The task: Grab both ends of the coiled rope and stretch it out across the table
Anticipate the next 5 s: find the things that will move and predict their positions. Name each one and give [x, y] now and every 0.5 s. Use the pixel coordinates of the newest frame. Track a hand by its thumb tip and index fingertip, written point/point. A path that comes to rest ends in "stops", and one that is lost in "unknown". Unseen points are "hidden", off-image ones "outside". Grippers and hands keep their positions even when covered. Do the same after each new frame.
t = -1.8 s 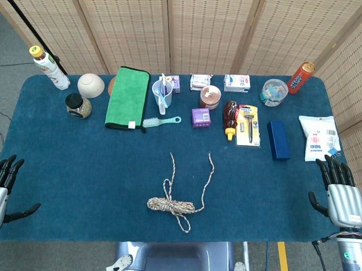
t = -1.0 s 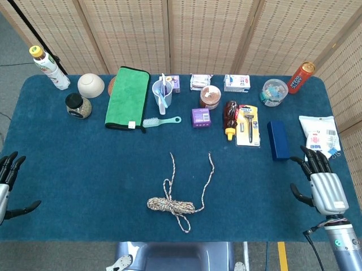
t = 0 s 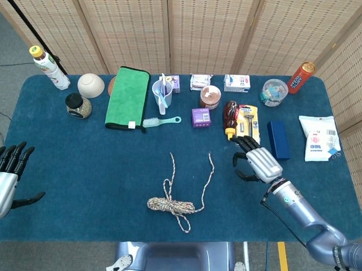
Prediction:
left robot hand: [45, 193]/[34, 147] [45, 192]/[36, 147] [46, 191]/[38, 146] [47, 191]/[39, 146] [46, 193]/[38, 147] [45, 193]/[37, 147] [45, 193]/[36, 147] [45, 191]/[36, 146] [58, 191]/[58, 150] [88, 180]/[95, 159] [119, 171]/[128, 162]
right robot hand: [236, 171]/[235, 165] [221, 172]/[219, 168] [208, 175]/[206, 171] [206, 180]/[203, 176] [205, 183]/[202, 179] [205, 184]/[203, 181] [205, 184]/[203, 181] [204, 184]/[202, 181] [209, 182]/[208, 178] [220, 182]/[218, 179] [228, 184]/[226, 181]

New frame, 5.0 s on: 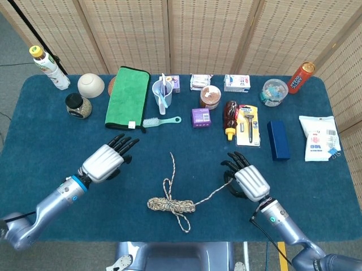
coiled speckled rope: [178, 202] [178, 201] [179, 200] [181, 198] [182, 196] [182, 195] [182, 195] [183, 195] [183, 194] [183, 193] [185, 179]
left robot hand: [119, 171]/[128, 162] [144, 172]/[153, 166] [161, 172]/[168, 167] [173, 172]/[178, 168] [175, 170]/[179, 167] [176, 167]/[180, 165] [175, 166]/[178, 165] [175, 166]/[178, 165] [175, 166]/[178, 165] [170, 163]/[173, 162] [154, 158]/[157, 156]
right robot hand: [228, 184]/[226, 181] [232, 185]/[230, 182] [236, 185]/[234, 181] [239, 184]/[238, 181] [242, 183]/[240, 180] [242, 182]/[241, 180] [242, 182]/[241, 180] [242, 182]/[241, 180] [243, 182]/[242, 180] [244, 181]/[243, 178] [249, 176]/[248, 173]

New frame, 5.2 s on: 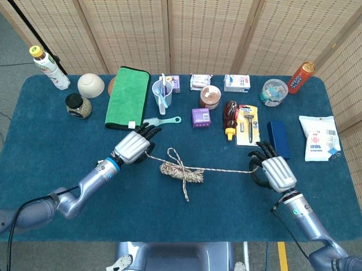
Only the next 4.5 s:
coiled speckled rope: [186, 171] [193, 169] [191, 167] [180, 165] [173, 156] [170, 155] [169, 156] [169, 158] stops
left robot hand: [145, 155]/[148, 152] [119, 146]/[122, 143] [96, 140]/[99, 137] [68, 135]/[71, 132] [54, 132]/[56, 128] [44, 130]/[45, 127] [79, 136]/[81, 133] [111, 152]/[116, 141] [112, 170]/[125, 131] [80, 168]/[85, 126]
right robot hand: [252, 173]/[251, 170] [268, 167]/[266, 163] [278, 164]/[277, 161] [288, 163]/[287, 159] [292, 161]/[292, 157] [294, 160]/[294, 157] [272, 165]/[271, 161] [245, 172]/[243, 162] [245, 175]/[239, 144] [270, 169]/[266, 143]

